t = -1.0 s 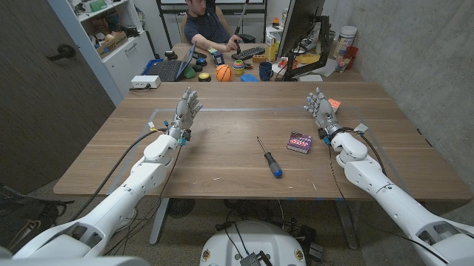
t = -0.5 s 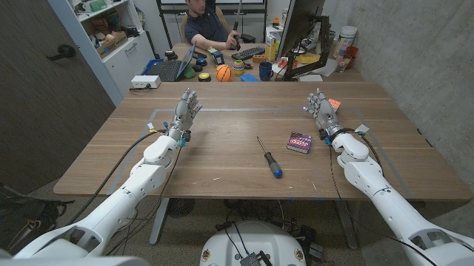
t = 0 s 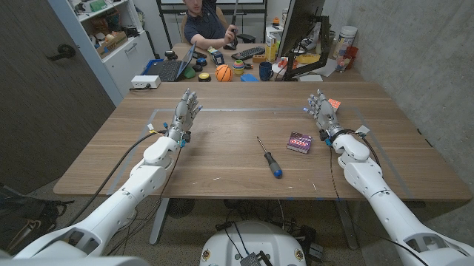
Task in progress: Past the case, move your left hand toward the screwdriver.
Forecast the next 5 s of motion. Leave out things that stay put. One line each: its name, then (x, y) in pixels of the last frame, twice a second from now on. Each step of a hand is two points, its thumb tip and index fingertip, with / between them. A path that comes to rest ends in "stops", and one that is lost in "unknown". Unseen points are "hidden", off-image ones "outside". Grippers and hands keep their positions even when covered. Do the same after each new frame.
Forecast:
left robot hand: (201, 107)/(195, 93) (201, 107)/(195, 93) (200, 106)/(194, 92) (199, 92)/(193, 76) (206, 75)/(204, 58) (223, 66)/(218, 48) (241, 72)/(236, 46) (260, 87)/(258, 52) (272, 106)/(277, 69) (275, 120)/(283, 87) (278, 135)/(288, 104)

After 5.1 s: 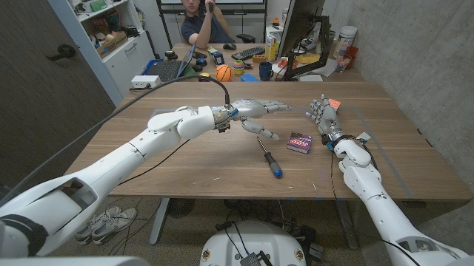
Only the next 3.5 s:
left robot hand: (278, 138)/(290, 108) (275, 146)/(290, 118) (271, 153)/(290, 129) (268, 160)/(288, 142) (263, 162)/(284, 150) (261, 163)/(282, 155) stops

